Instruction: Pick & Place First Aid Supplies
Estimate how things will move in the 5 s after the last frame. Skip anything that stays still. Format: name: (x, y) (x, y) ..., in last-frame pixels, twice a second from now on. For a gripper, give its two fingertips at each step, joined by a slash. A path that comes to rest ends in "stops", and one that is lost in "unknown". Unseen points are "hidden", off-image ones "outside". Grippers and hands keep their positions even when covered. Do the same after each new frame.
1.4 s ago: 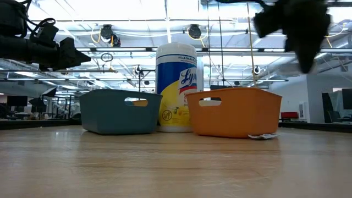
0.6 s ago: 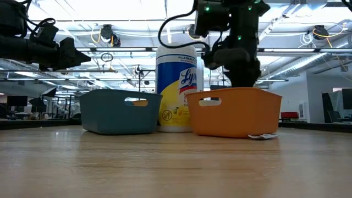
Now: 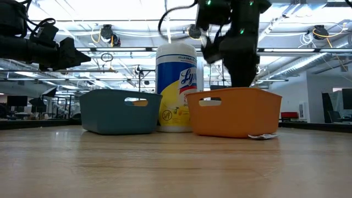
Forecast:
white first aid packet: (263, 136) (263, 136) (263, 136) (263, 136) (263, 136) (263, 136) (261, 137) (274, 139) (307, 119) (313, 87) (280, 87)
robot's right gripper: (238, 100)/(239, 100) (264, 67)/(252, 71) (331, 81)/(302, 85) (294, 97)/(286, 97) (275, 111)/(269, 108) (265, 122)/(263, 119) (270, 139)/(268, 135) (281, 146)/(280, 146) (308, 103)/(308, 103) (336, 74)/(336, 74) (271, 72)/(271, 72)

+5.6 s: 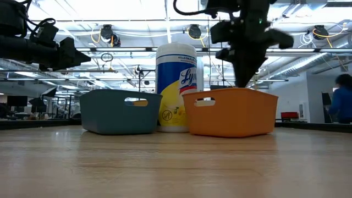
robot's right gripper: (241, 86)/(241, 86) (237, 101)/(237, 101) (230, 91)/(224, 90) (231, 72)/(231, 69) (247, 41)/(252, 41) (259, 50)/(263, 50) (264, 74)/(267, 74) (265, 66)/(269, 67) (264, 62)/(269, 64) stops

